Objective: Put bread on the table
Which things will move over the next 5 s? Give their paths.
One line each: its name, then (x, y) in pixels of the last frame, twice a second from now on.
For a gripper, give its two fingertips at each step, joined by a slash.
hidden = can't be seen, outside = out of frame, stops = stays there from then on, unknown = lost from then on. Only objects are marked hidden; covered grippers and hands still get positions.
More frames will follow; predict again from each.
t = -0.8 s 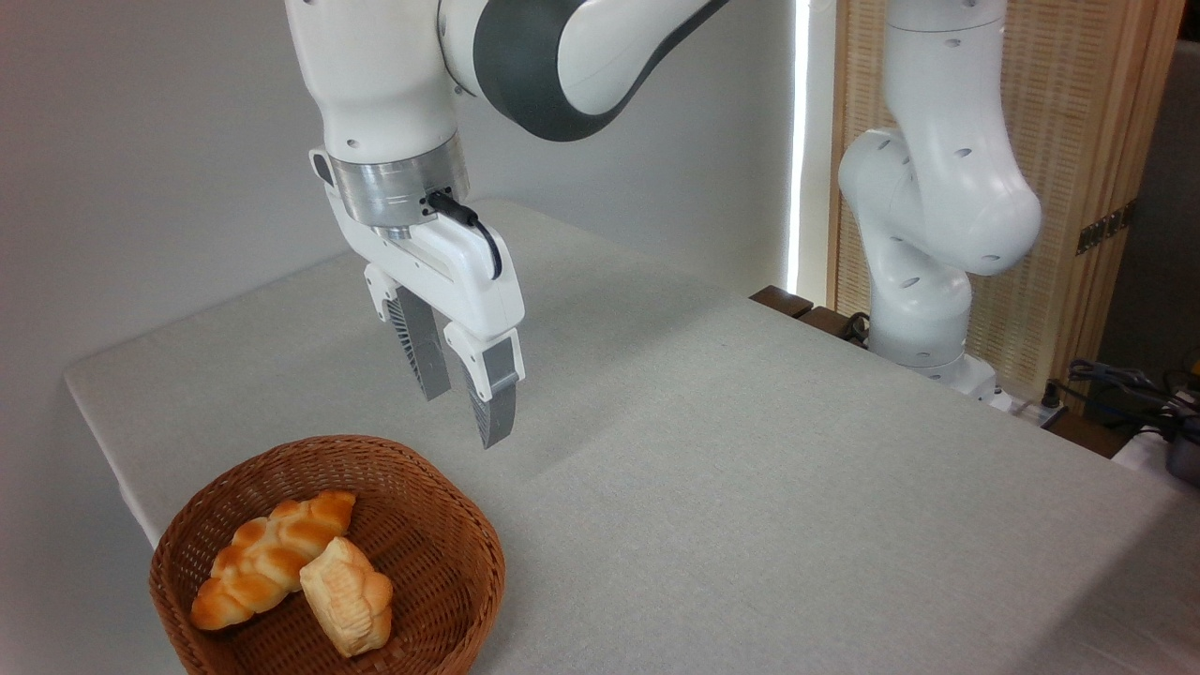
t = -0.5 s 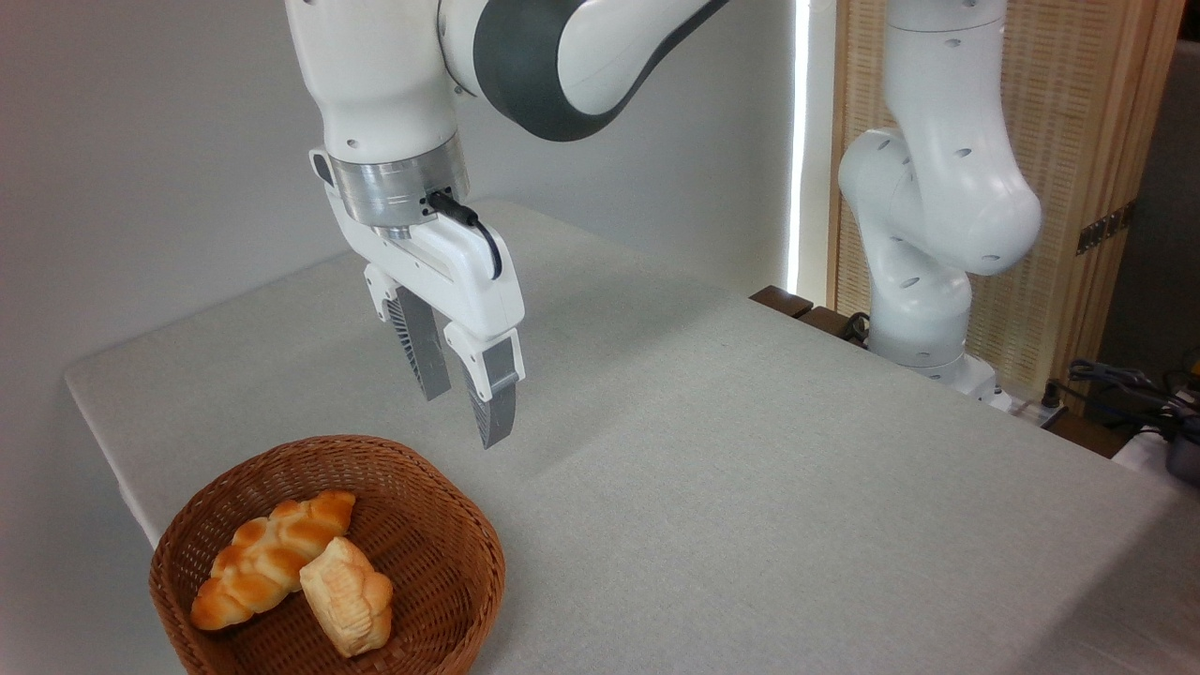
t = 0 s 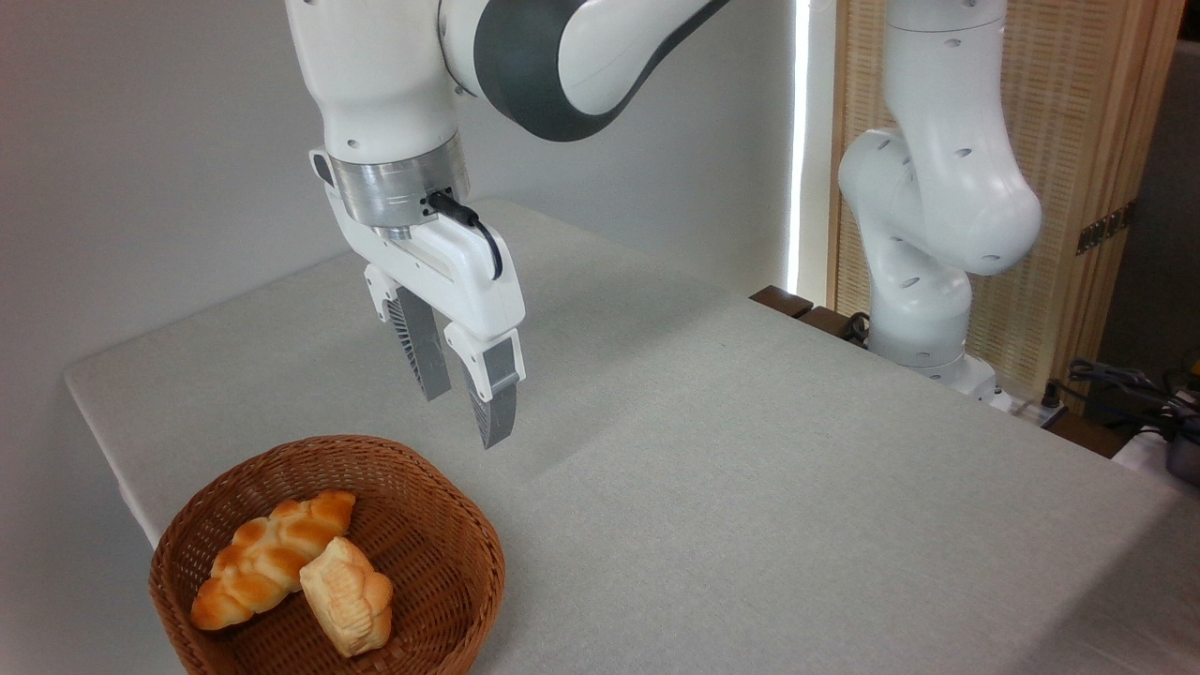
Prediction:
pale rectangular bread roll: (347, 596) (347, 596) (347, 596) (347, 596) (347, 596) (347, 596) (346, 596) (345, 596) (347, 586) (350, 573) (410, 469)
robot gripper: (439, 394)/(495, 441) (439, 394)/(495, 441) (442, 397)/(500, 444) (443, 398)/(501, 444) (443, 398)/(501, 444) (383, 409)/(438, 461) (349, 473)/(402, 527) (325, 549)/(376, 605) (325, 557)/(372, 608) (331, 547)/(373, 592) (391, 447)/(429, 485)

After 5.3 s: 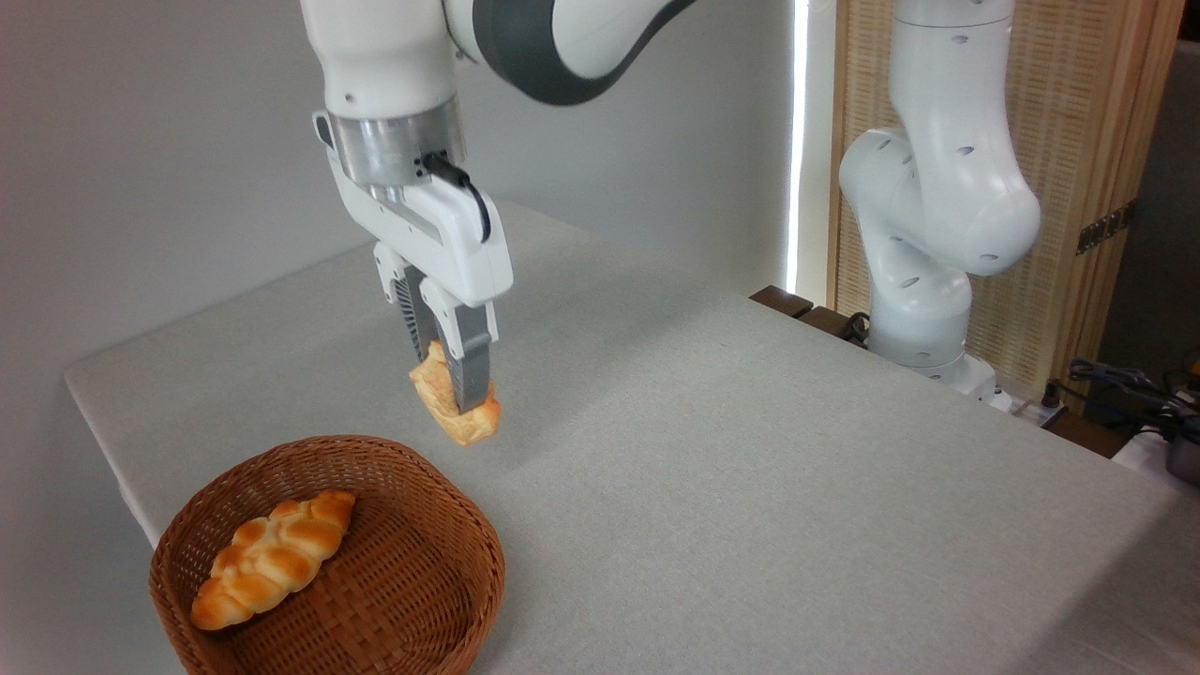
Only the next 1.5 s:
pale rectangular bread roll: (454, 394) (497, 415) (520, 431) (521, 429)
robot gripper: (435, 373)/(471, 407) (473, 392)/(507, 427) (465, 395)/(509, 441) (429, 401)/(480, 448)

